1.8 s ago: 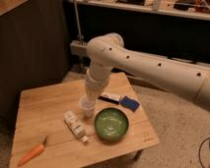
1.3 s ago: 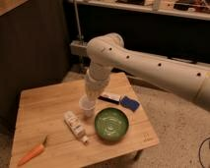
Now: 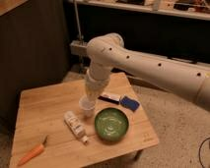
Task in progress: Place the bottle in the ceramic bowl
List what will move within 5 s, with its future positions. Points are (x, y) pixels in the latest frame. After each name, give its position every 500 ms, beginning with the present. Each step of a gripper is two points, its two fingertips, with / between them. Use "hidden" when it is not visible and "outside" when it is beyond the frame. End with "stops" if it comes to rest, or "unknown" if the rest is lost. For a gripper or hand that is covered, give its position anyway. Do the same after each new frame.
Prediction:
robot's right gripper: (94, 99)/(87, 101) (94, 99)/(87, 101) (88, 98)/(81, 100) (85, 99)/(78, 102) (89, 99)/(69, 105) (86, 103)/(65, 109) (83, 107)/(61, 115) (83, 110)/(61, 119) (86, 113)/(65, 122) (85, 116)/(65, 124) (85, 116)/(65, 126)

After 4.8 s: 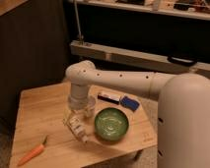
robot's right gripper: (85, 116)/(65, 125) (85, 116)/(66, 126) (84, 117)/(65, 127) (82, 118)/(64, 127) (81, 119)/(62, 129) (83, 119)/(64, 128) (83, 120)/(65, 129) (83, 120)/(64, 129) (82, 121)/(64, 130) (81, 121)/(63, 130) (81, 122)/(65, 130)

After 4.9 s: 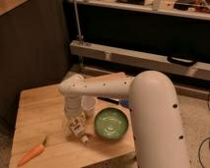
robot's right gripper: (81, 122)/(64, 130) (78, 124)/(69, 129) (78, 125)/(69, 129) (78, 125)/(69, 129) (81, 123)/(66, 130) (83, 122)/(64, 131) (84, 122)/(65, 132) (83, 122)/(64, 132) (82, 122)/(63, 132) stops

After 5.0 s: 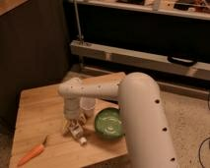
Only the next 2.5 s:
white plastic bottle: (75, 128) (75, 128) (76, 129) (76, 129) (78, 128) (78, 119)
robot's right gripper: (82, 123)/(63, 133) (81, 124)/(64, 133) (76, 127)/(70, 130) (74, 128)/(72, 128) (76, 127)/(74, 127) (75, 118)/(74, 119)

